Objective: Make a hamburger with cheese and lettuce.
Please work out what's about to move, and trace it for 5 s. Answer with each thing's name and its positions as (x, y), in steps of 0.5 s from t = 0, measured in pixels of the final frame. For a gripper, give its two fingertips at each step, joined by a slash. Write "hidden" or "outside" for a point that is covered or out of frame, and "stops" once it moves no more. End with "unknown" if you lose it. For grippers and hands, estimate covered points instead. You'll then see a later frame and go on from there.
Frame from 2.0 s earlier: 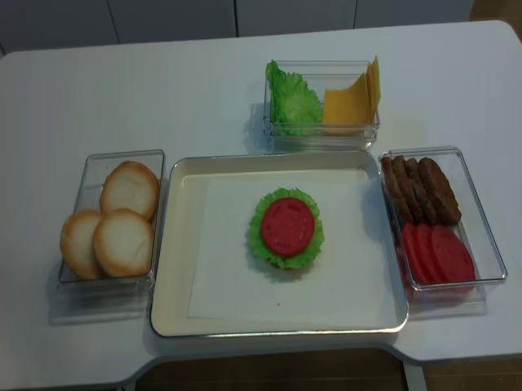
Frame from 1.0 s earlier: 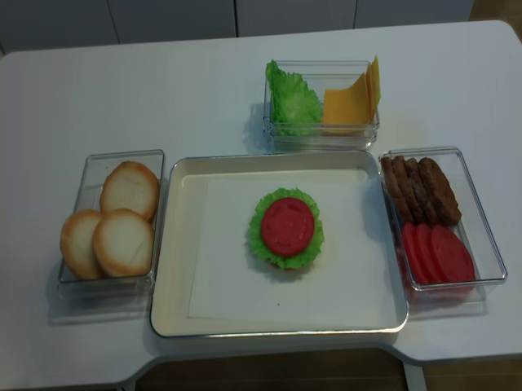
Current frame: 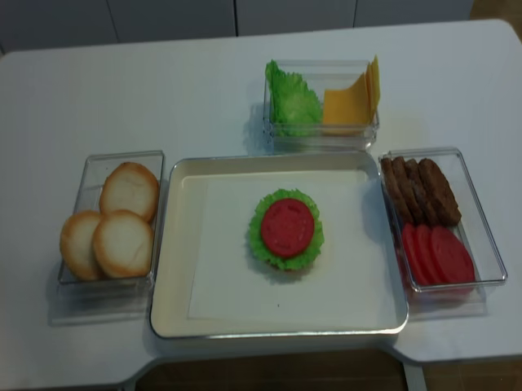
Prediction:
black robot gripper: outside outside outside outside outside (430, 148)/(460, 137) (399, 170)/(430, 160) (376, 186)/(408, 176) (376, 186)/(407, 177) (377, 186)/(406, 178) (386, 183)/(396, 180)

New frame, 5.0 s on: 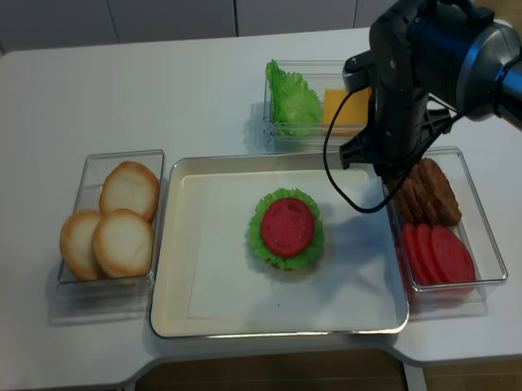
black robot gripper: (386, 183)/(396, 180) (387, 183)/(396, 180) (391, 176)/(399, 173) (379, 182)/(408, 173) (375, 184)/(404, 170) (376, 190)/(403, 175) (381, 189)/(398, 178) (384, 187)/(395, 180) (385, 186)/(395, 179) (386, 180)/(395, 174) (381, 175)/(398, 166)

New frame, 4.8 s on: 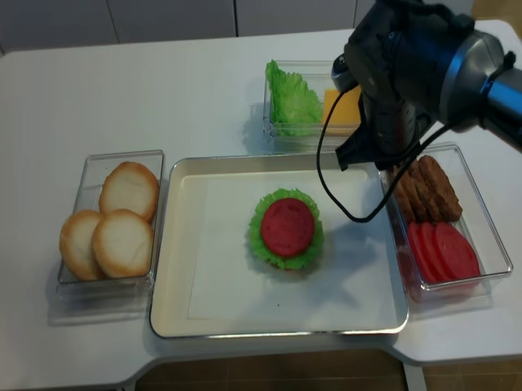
brown burger patty: (401, 191) (401, 192) (400, 192) (400, 192) (400, 192) (402, 185) (409, 173) (400, 169) (367, 180) (332, 180) (305, 177)
black robot gripper: (387, 172)/(395, 167) (373, 180)/(402, 165) (377, 184)/(403, 169) (382, 184)/(399, 174) (385, 182)/(396, 175) (388, 170)/(399, 164) (397, 153)/(409, 148) (390, 148)/(403, 143) (355, 165)/(368, 159) (319, 171)/(332, 164) (291, 167)/(303, 160)

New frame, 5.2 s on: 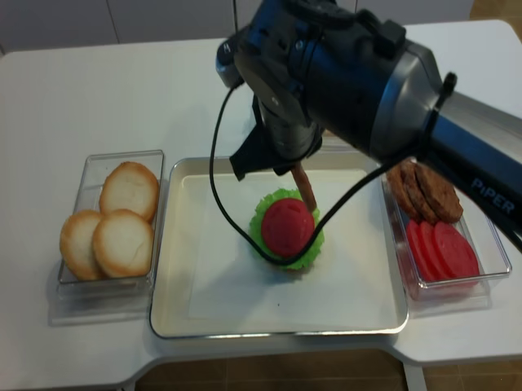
brown burger patty: (303, 184) (308, 197) (308, 203) (308, 203) (307, 205) (306, 206) (300, 212) (285, 227) stops
black robot gripper: (288, 173)/(300, 165) (292, 187)/(306, 178) (290, 193)/(306, 183) (289, 195)/(307, 183) (287, 198)/(308, 184) (284, 201)/(309, 184) (272, 211)/(308, 188) (266, 218)/(304, 195) (275, 213)/(311, 191) (349, 144)/(380, 133) (443, 84)/(477, 81)

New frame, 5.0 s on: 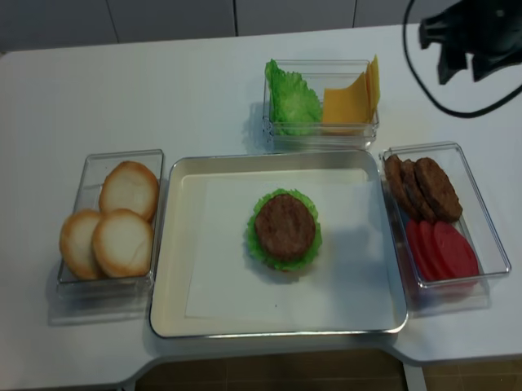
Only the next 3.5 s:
black robot gripper: (443, 84)/(477, 81) (496, 114)/(514, 112) outside outside outside outside outside outside

